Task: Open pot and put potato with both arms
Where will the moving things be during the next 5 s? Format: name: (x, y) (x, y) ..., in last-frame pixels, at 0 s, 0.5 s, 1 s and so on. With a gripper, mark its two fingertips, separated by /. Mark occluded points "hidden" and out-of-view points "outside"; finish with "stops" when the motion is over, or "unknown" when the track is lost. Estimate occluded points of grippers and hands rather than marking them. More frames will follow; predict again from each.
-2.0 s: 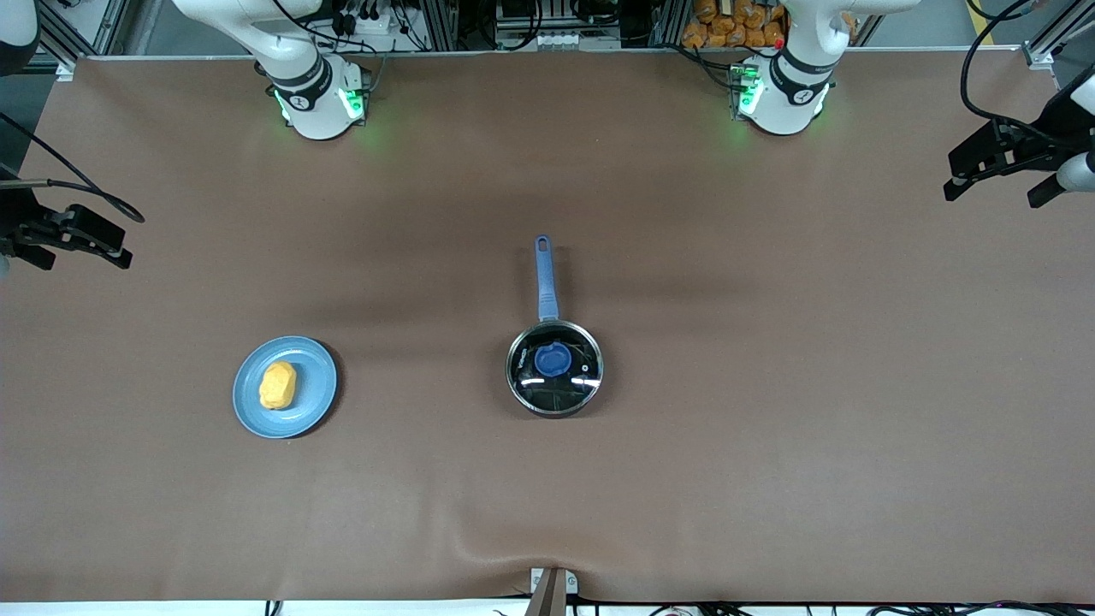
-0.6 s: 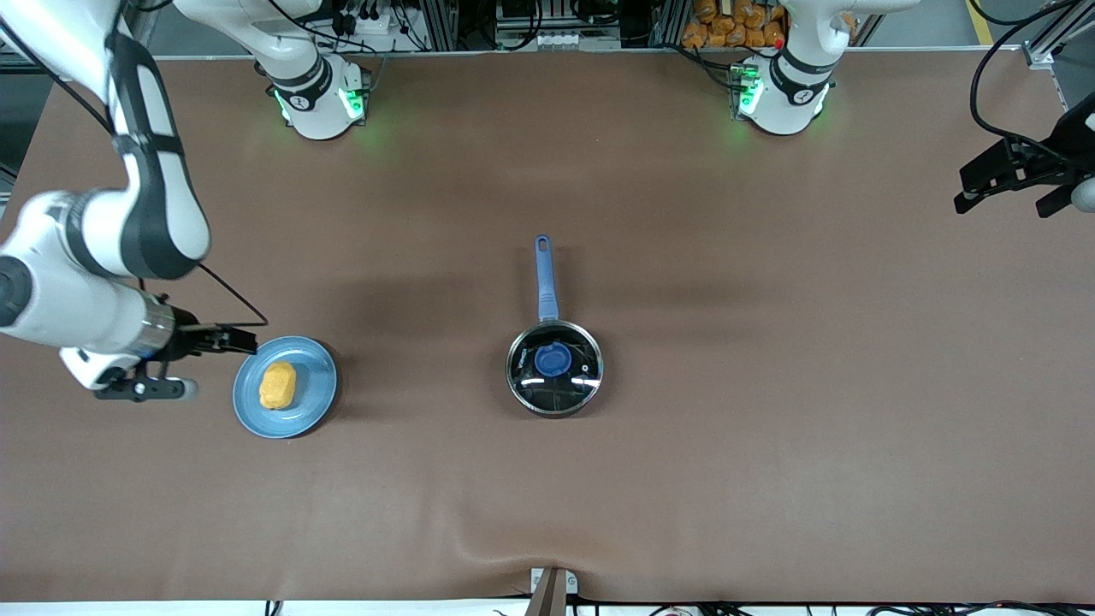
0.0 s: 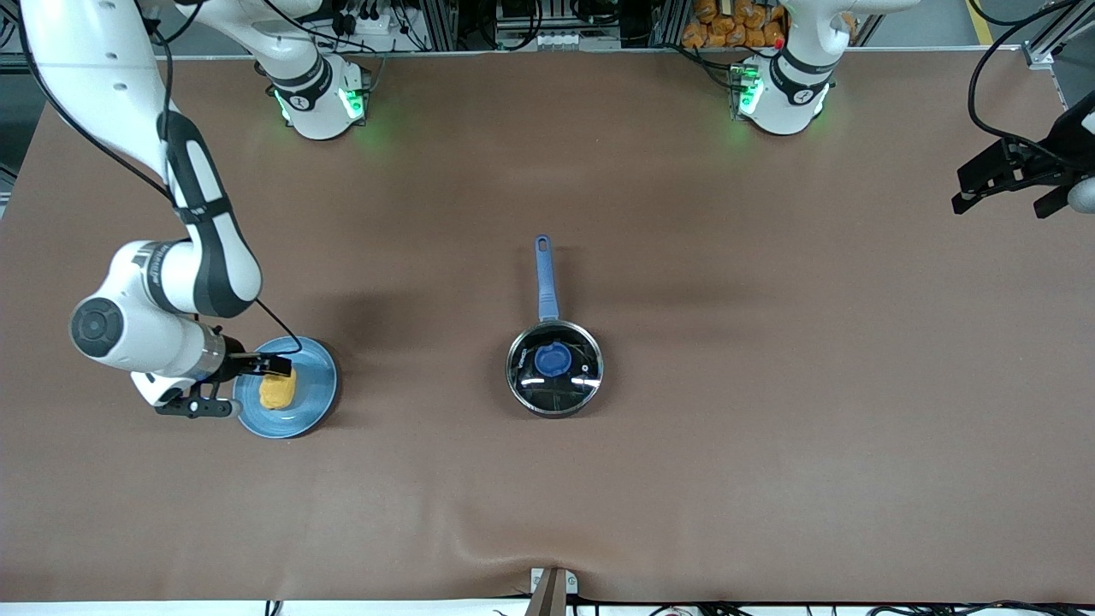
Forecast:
robot's left gripper: (956, 210)/(1032, 213) (953, 211)/(1028, 214) (841, 236)/(911, 236) (706, 277)/(770, 272) (611, 301)/(669, 294) (564, 325)/(617, 318) (541, 346)/(592, 340) (538, 358)/(587, 352) (532, 362)/(581, 356) stops
robot's right gripper: (243, 370)/(287, 372) (258, 381)/(300, 383) (266, 382)/(298, 384) (270, 384)/(295, 385) (270, 384)/(295, 386) (270, 385)/(295, 386) (270, 385)/(295, 386) (271, 389)/(296, 390) (273, 394)/(299, 394) (280, 394)/(306, 394) (285, 394)/(311, 395)

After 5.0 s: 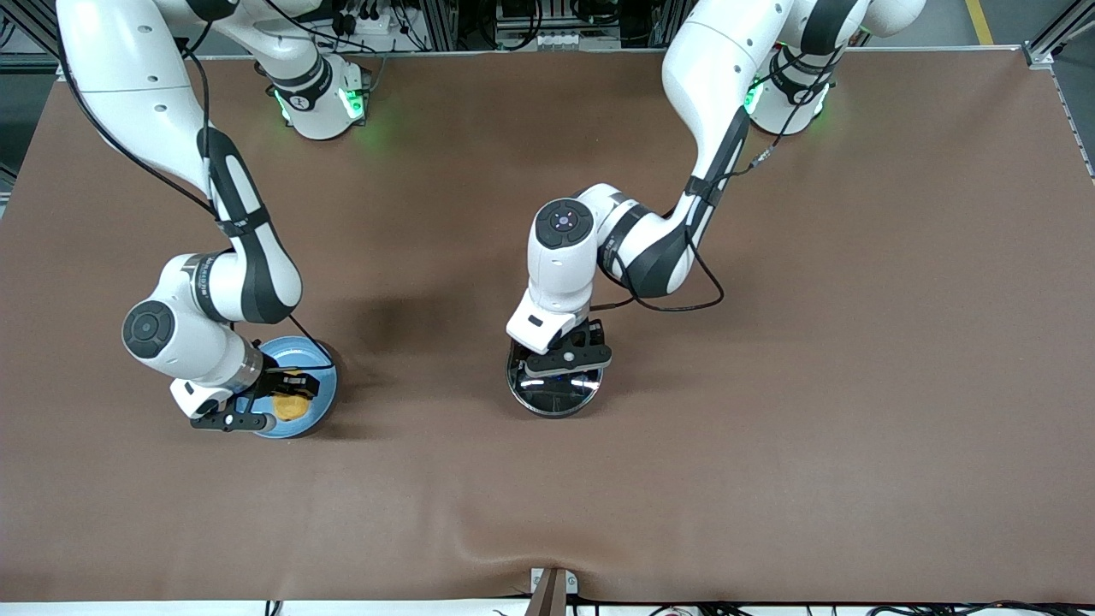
yellow potato: (291, 400) (305, 400) (320, 398) (337, 396) (362, 389) (402, 381) (445, 373) (498, 367) (541, 374) (555, 378) (558, 378)
glass lid with blue knob: (554, 368) (554, 368) (556, 368) (572, 367) (631, 378) (686, 377) (731, 367) (752, 364) (763, 370) stops
robot's left gripper: (531, 366)/(580, 359) (531, 367)/(579, 360) (533, 370)/(569, 364) (552, 366)/(575, 361) (610, 378)/(635, 372) (734, 364)/(759, 361) (747, 363)/(770, 361) (741, 364)/(763, 364) (753, 370)/(775, 370) (745, 375)/(790, 375) (779, 358)/(829, 357)
robot's right gripper: (284, 394)/(311, 395) (300, 392)/(326, 393) (314, 389)/(341, 391) (332, 385)/(358, 388) (356, 379)/(382, 383) (384, 374)/(411, 378) (430, 367)/(458, 370) (486, 360)/(516, 358) (527, 371)/(555, 365) (541, 378)/(567, 370) (543, 377)/(569, 371)

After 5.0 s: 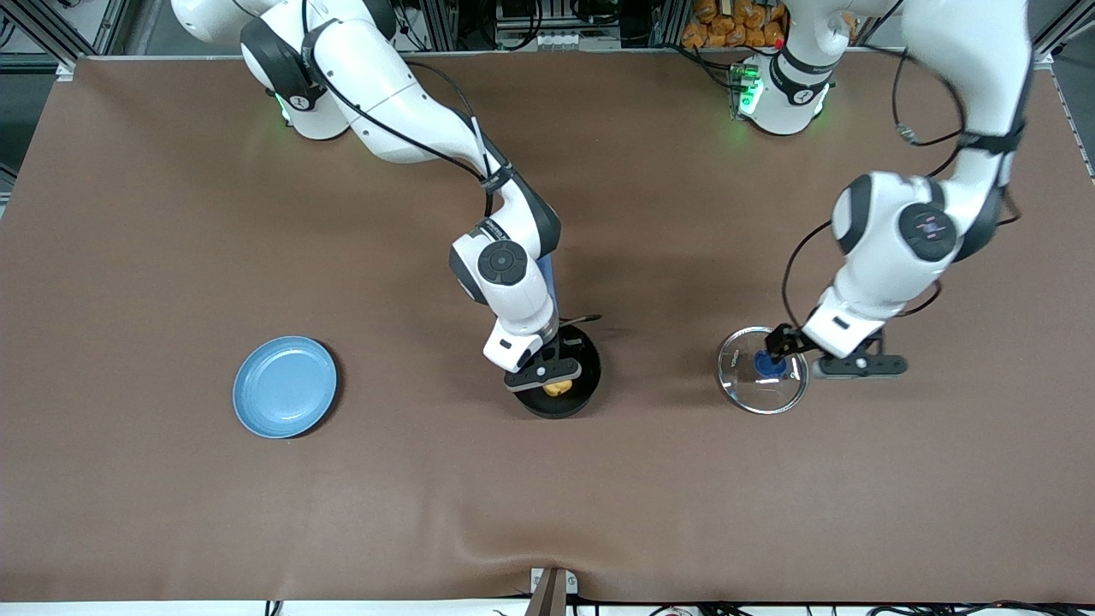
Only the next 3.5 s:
robot's left gripper: (774, 361)/(824, 361) (822, 312)/(881, 311) (865, 271)/(935, 270) (879, 266)/(950, 265) (886, 264)/(958, 262) (906, 233)/(982, 234) (921, 224)/(997, 223) (919, 224)/(996, 224)
robot's right gripper: (543, 377)/(569, 371) (542, 377)/(572, 371) (535, 384)/(581, 375) (512, 388)/(562, 381) (421, 386)/(478, 387) (283, 378)/(342, 382) (185, 326)/(247, 330) (146, 276)/(209, 280)

